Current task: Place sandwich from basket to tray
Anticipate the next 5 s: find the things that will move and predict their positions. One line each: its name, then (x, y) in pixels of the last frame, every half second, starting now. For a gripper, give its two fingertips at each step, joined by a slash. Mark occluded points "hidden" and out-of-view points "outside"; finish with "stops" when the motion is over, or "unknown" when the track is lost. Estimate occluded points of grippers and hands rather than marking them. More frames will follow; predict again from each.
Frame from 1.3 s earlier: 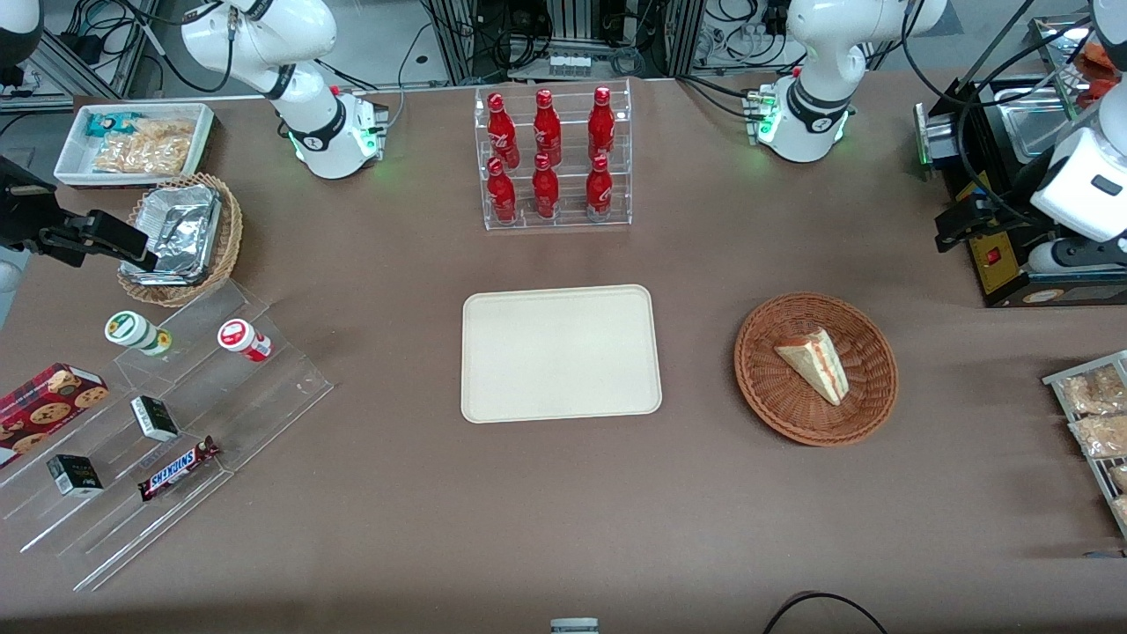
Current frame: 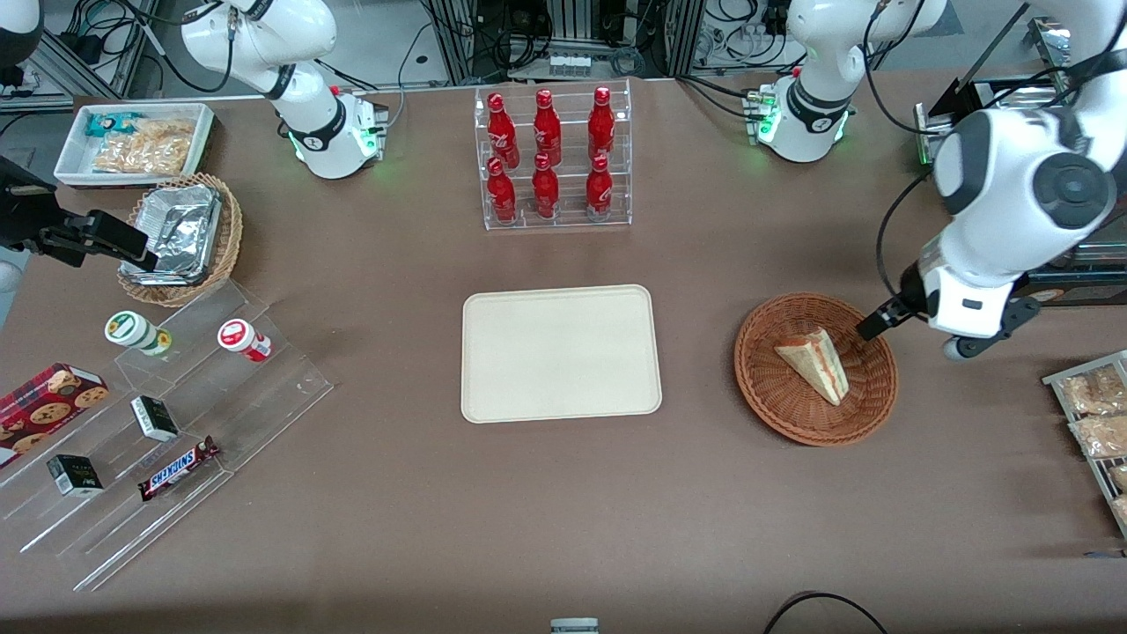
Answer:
triangular sandwich: (814, 363) (814, 363) (814, 363) (814, 363) (814, 363) (817, 358) (693, 341) (580, 341) (563, 345) stops
gripper: (865, 334)/(909, 305) (822, 349)/(855, 316) (806, 355)/(839, 323) (796, 364)/(827, 333) (802, 358)/(814, 346) (811, 342)/(818, 337) (680, 297)/(689, 295) (569, 305)/(576, 305) (561, 329)/(568, 328) (548, 330)/(568, 328) (565, 338)/(615, 327)

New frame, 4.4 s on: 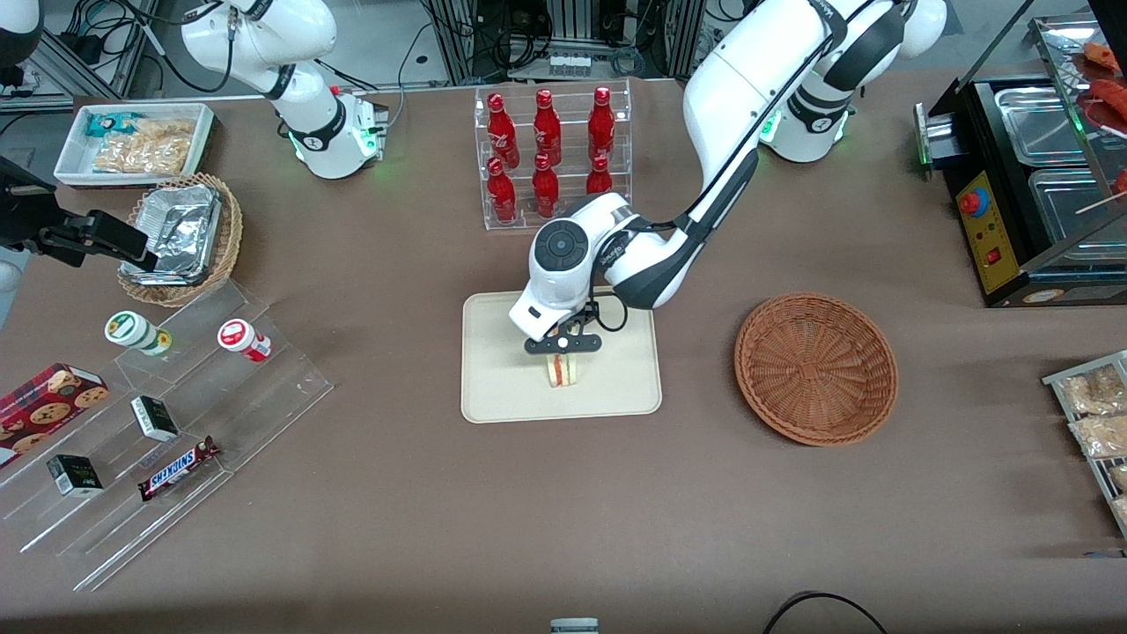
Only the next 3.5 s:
gripper: (550, 329)/(567, 328) (556, 338)/(606, 328) (703, 318)/(759, 289) (876, 270)/(944, 247) (940, 207)/(1012, 195) (932, 221)/(1008, 218) (945, 238)/(1022, 234) (965, 219)/(1042, 213)

